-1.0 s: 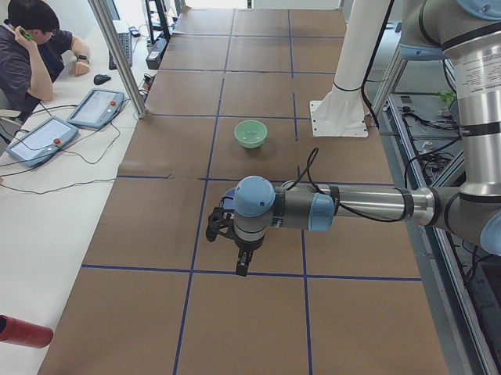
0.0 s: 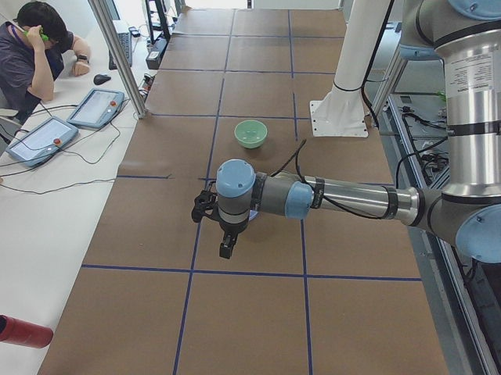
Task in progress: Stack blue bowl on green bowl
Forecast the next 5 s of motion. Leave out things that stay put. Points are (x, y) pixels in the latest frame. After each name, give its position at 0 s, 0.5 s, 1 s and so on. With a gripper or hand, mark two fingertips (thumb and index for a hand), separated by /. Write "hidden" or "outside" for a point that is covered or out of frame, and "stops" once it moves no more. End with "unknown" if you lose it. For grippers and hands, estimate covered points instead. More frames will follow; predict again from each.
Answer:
blue bowl: (240, 205) (240, 205) (240, 205) (240, 205) (240, 205) (241, 174) (243, 149) (246, 141) (249, 132) stops
robot gripper: (225, 258)/(228, 252) (229, 239)/(232, 233) (234, 232)/(235, 227) (238, 228)/(239, 224) (242, 224)/(242, 220) (244, 190)/(244, 187) (247, 164)/(247, 160) (252, 154)/(251, 151) (256, 143)/(255, 141) (258, 141)/(256, 138) (259, 141)/(257, 137)
hand on the left: (33, 32)/(41, 27) (34, 32)/(41, 27) (34, 32)/(41, 27) (35, 32)/(42, 27) (35, 32)/(42, 27) (36, 32)/(43, 27) (37, 33)/(44, 28) (42, 34)/(49, 29) (46, 36)/(54, 31) stops

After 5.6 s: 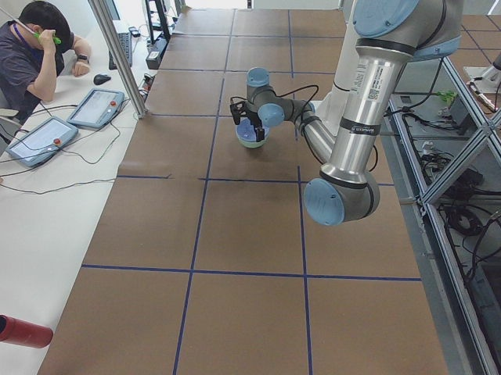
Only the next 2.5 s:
stick with green handle: (29, 27) (34, 31) (39, 35) (36, 34) (29, 32) (25, 30)
robot gripper: (261, 141)/(258, 136) (247, 193)/(247, 187) (233, 245)/(236, 238) (233, 268)/(236, 262) (238, 280)/(241, 274) (241, 288)/(243, 281)
hand on the left: (47, 36)/(55, 31) (57, 41)/(64, 37) (66, 46)/(73, 42) (60, 43)/(67, 40) (47, 38)/(54, 34) (40, 34)/(47, 30)

